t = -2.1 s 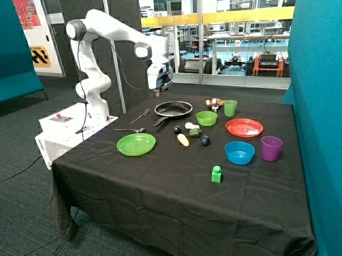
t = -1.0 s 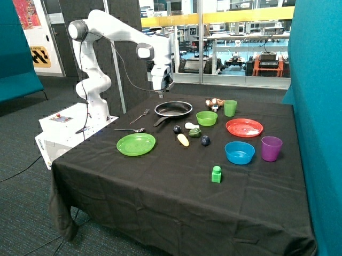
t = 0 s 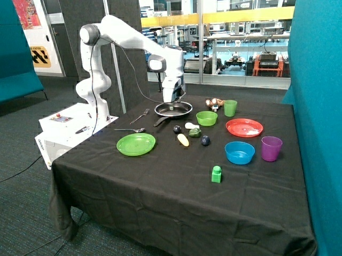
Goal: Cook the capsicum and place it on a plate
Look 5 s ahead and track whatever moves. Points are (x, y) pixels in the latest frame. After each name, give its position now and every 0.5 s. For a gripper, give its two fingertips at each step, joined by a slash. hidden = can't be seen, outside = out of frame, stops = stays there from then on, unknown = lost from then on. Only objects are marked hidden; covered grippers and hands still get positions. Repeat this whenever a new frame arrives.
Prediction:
gripper: (174, 108)/(177, 105) (182, 113)/(184, 110) (186, 118)/(189, 116) (188, 124)/(191, 121) (189, 129)/(192, 126) (191, 131)/(194, 128) (193, 132)/(196, 129) (196, 132)/(199, 129) (197, 133)/(200, 130) (196, 134)/(199, 131) (197, 134)/(198, 133)

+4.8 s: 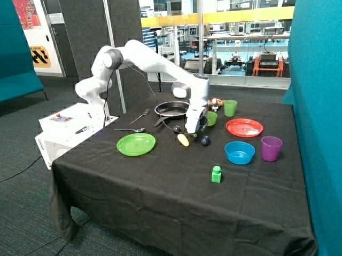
green capsicum: (195, 133) (194, 133) (192, 130) (190, 127) (187, 122) (180, 114) (174, 106) (169, 103) (165, 99) (167, 96) (169, 96)
gripper: (197, 134)/(198, 133) (196, 134)/(197, 134) (194, 134)/(195, 134) (193, 131)/(193, 130) (189, 124)/(189, 124) (182, 115)/(182, 114) (177, 108)/(177, 107) (170, 103)/(170, 102) (168, 101)/(168, 100) (169, 97)/(169, 97) (172, 96)/(172, 96)

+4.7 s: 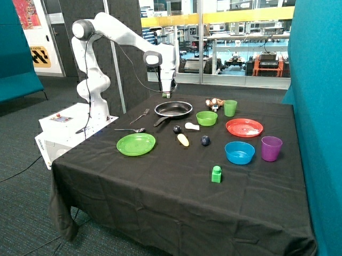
green capsicum: (167, 95) (170, 97) (173, 98) (172, 103) (172, 107) (173, 110) stops
gripper: (170, 96)/(170, 96) (174, 97)/(174, 97) (176, 100)/(176, 100) (176, 105)/(176, 105) (174, 109)/(175, 109) (174, 110)/(175, 109) (174, 110)/(175, 108) (173, 106)/(174, 104) (171, 100)/(172, 98) (168, 97)/(169, 95) (163, 96)/(165, 94)

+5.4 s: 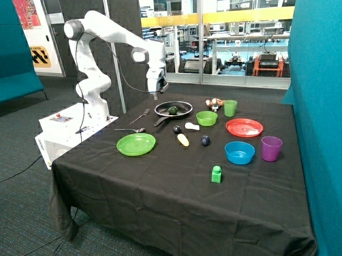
gripper: (159, 98)/(161, 96) (157, 98)/(159, 96) (161, 97)/(162, 95) (165, 96)/(166, 94) (170, 99)/(171, 97) (172, 103)/(173, 101) (173, 107)/(174, 105) (173, 110)/(174, 107) (173, 111)/(174, 108) stops

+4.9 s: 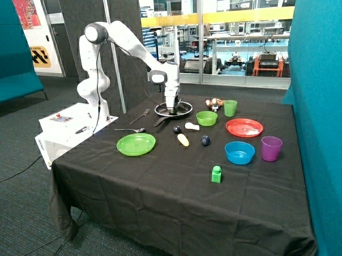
green capsicum: (173, 110) (173, 110) (173, 110) (172, 107) (169, 101) (166, 100) (160, 101) (153, 107) (147, 114) (142, 121) (140, 125)
gripper: (174, 111)/(174, 111) (174, 112)/(175, 111) (174, 112)/(174, 112) (173, 108)/(174, 108) (171, 103)/(171, 103) (167, 100)/(167, 100) (160, 102)/(160, 102) (152, 108)/(153, 108) (147, 115)/(147, 115) (142, 122)/(142, 122) (140, 126)/(140, 126)

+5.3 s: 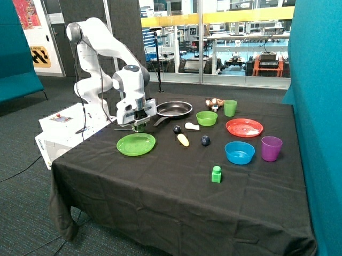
green capsicum: (139, 128) (140, 132) (139, 139) (138, 141) stops
gripper: (139, 128)/(140, 128) (139, 133)/(140, 132) (138, 139)/(138, 138) (137, 141)/(137, 141) (136, 142)/(137, 142) (136, 142)/(136, 142) (134, 141)/(140, 138) (134, 136)/(140, 133) (135, 130)/(138, 130) (139, 121)/(140, 121) (144, 114)/(145, 114)

